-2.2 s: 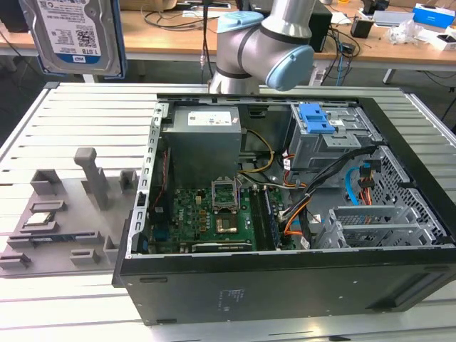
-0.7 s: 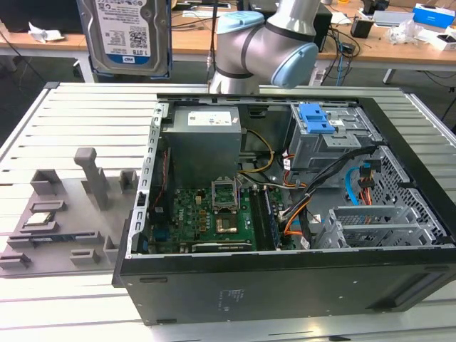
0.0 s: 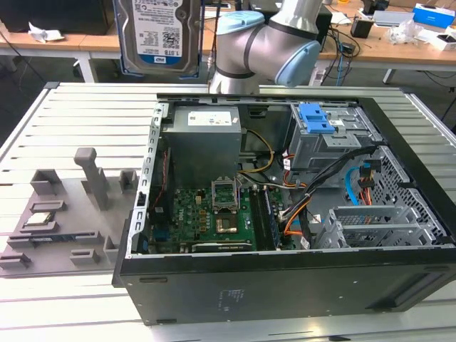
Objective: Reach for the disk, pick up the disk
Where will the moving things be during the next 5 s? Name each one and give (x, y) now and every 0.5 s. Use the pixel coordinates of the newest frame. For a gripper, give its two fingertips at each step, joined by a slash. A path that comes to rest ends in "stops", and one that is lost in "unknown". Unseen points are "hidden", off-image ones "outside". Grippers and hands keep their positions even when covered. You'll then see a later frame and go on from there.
hard disk in blue caddy: (159, 26) (183, 26) (206, 26) (229, 26) (253, 26) (270, 26) (287, 26) (309, 26) (328, 26) (347, 27) (364, 27)

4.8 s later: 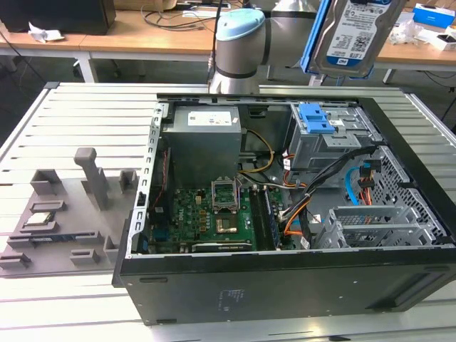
hard disk in blue caddy: (358, 27) (372, 28) (387, 28) (402, 28) (409, 29) (412, 31) (414, 32) (420, 36) (425, 40) (430, 44) (436, 50)
black robot gripper: (360, 2)/(356, 0) (378, 3)/(374, 0) (397, 3)/(392, 0) (415, 4)/(410, 1) (424, 5)/(418, 1) (426, 6)/(421, 2) (429, 8)/(423, 4) (436, 12)/(430, 7) (442, 16)/(435, 11) (447, 20)/(440, 14) outside

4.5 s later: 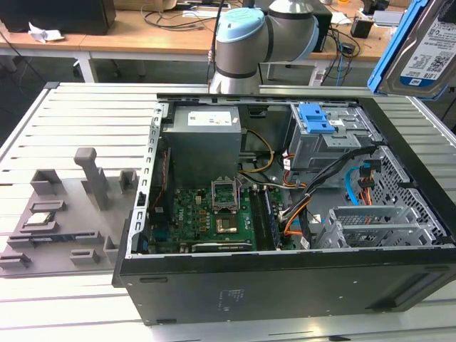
hard disk in blue caddy: (430, 44) (436, 50) (443, 55) (449, 61) (455, 67) (455, 73) (455, 79) (455, 86) (455, 95) (455, 104) (455, 113)

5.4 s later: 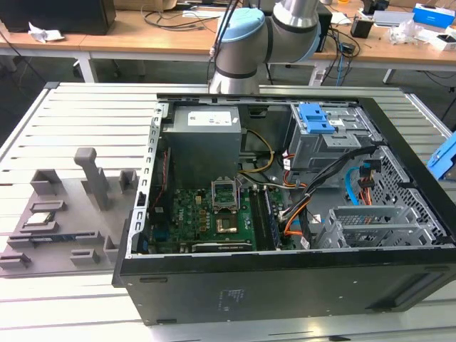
hard disk in blue caddy: (455, 120) (455, 130) (455, 140) (455, 150) (455, 160) (455, 163) (455, 166) (455, 169) (455, 168) (455, 153) (455, 137)

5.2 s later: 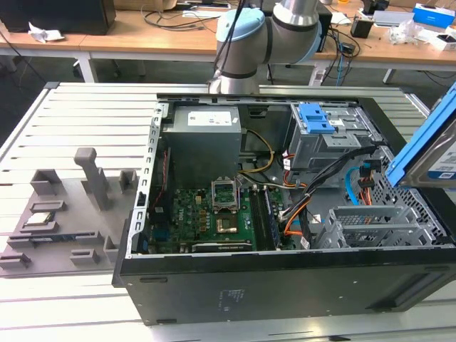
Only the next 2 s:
hard disk in blue caddy: (455, 131) (447, 138) (437, 146) (428, 153) (418, 160)

